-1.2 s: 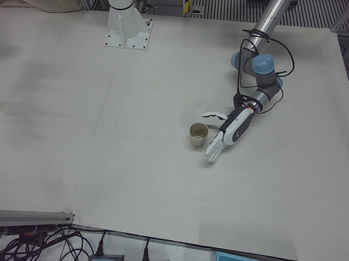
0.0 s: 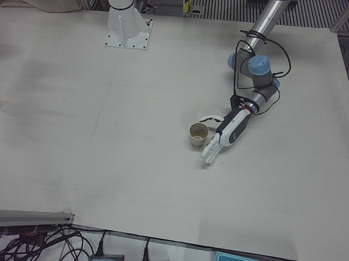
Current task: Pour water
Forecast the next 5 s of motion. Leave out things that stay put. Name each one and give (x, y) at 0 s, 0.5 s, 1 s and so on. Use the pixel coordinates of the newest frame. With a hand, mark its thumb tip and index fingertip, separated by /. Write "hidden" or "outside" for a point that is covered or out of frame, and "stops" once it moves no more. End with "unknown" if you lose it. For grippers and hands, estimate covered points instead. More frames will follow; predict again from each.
beige cup: (199, 134) (199, 134) (198, 134) (196, 133) (193, 126) (192, 123) (191, 120) (193, 117) (197, 114) (201, 111) (200, 108)
right five-fingered robot hand: (199, 120)/(201, 158) (195, 121)/(196, 158) (192, 122)/(191, 157) (188, 122)/(187, 157) (190, 119)/(183, 134) (190, 116)/(182, 128) (190, 113)/(181, 125) (192, 110)/(183, 122) (196, 107)/(187, 119) (200, 105)/(190, 116) (200, 101)/(190, 113)

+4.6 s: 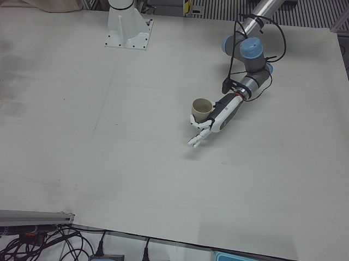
beige cup: (202, 110) (200, 107) (198, 103) (187, 100) (146, 99) (119, 98) (115, 98) (123, 101) (159, 108) (188, 113) (209, 115)
right five-fingered robot hand: (201, 104)/(191, 116) (199, 101)/(189, 112) (198, 97)/(187, 108) (187, 94)/(176, 105) (146, 92)/(134, 104) (120, 91)/(107, 103) (116, 91)/(103, 103) (124, 94)/(111, 105) (159, 101)/(147, 113) (188, 105)/(177, 118) (209, 108)/(198, 120)

